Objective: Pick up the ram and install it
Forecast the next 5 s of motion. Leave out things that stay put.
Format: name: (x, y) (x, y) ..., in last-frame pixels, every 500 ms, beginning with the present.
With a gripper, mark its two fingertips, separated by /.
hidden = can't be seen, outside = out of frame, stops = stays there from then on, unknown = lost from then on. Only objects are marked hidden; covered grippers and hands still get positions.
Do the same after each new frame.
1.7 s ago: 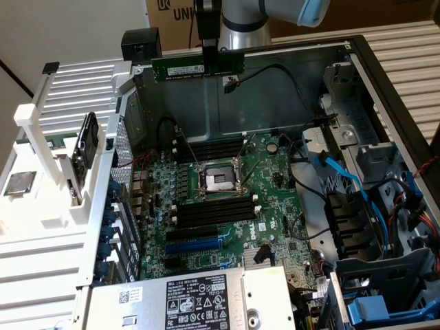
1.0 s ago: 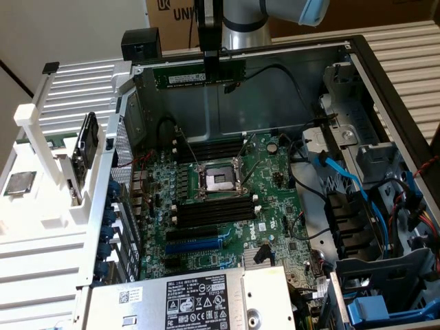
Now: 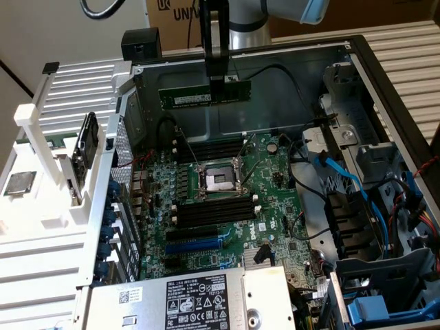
green RAM stick: (205, 95) (208, 100) (210, 104) (211, 108) (211, 114) (212, 121) (213, 125) (214, 130) (215, 135) (217, 140) (217, 147)
black robot gripper: (218, 100)/(218, 97) (220, 104)/(220, 101) (222, 108)/(222, 105) (223, 112)/(223, 109) (223, 119)/(223, 116) (224, 125)/(224, 122) (225, 129)/(225, 127) (226, 134)/(226, 131) (227, 139)/(227, 136) (228, 144)/(228, 141) (229, 151)/(229, 148)

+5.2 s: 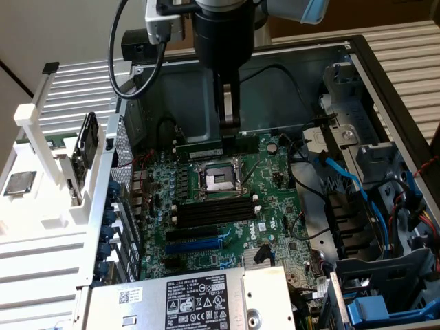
green RAM stick: (217, 150) (218, 152) (218, 153) (218, 153) (218, 153) (217, 154) (216, 156) (216, 158) (216, 160) (215, 164) (216, 170)
black robot gripper: (230, 153)/(230, 151) (230, 155)/(230, 152) (230, 156)/(230, 153) (230, 156)/(230, 153) (230, 156)/(230, 154) (229, 157)/(229, 154) (228, 159)/(228, 156) (228, 161)/(228, 158) (227, 163)/(227, 160) (226, 167)/(226, 164) (228, 173)/(228, 170)

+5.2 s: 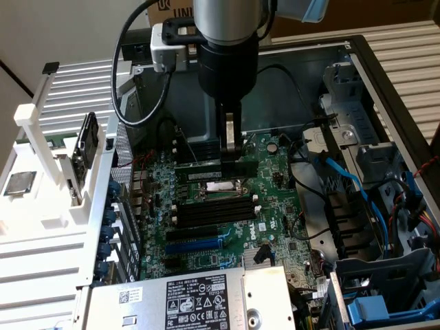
green RAM stick: (217, 173) (217, 175) (216, 176) (216, 177) (216, 179) (216, 180) (216, 181) (216, 183) (217, 185) (217, 188) (217, 191)
black robot gripper: (228, 175)/(228, 173) (229, 178)/(229, 175) (228, 180)/(228, 177) (228, 181)/(228, 178) (228, 182)/(228, 179) (228, 183)/(228, 180) (228, 185)/(228, 182) (228, 186)/(228, 184) (228, 188)/(228, 186) (228, 191)/(228, 188) (228, 193)/(228, 191)

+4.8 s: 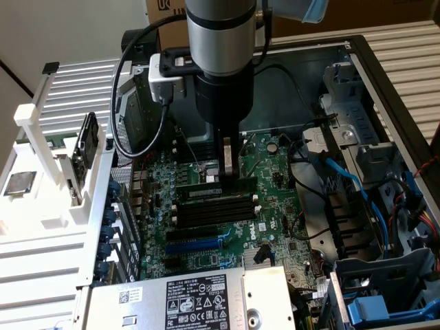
green RAM stick: (217, 189) (217, 193) (216, 196) (216, 198) (215, 200) (215, 201) (215, 202) stops
black robot gripper: (228, 192)/(228, 189) (228, 196)/(228, 193) (228, 199)/(228, 196) (227, 201)/(227, 198) (227, 202)/(227, 200) (226, 204)/(226, 201) stops

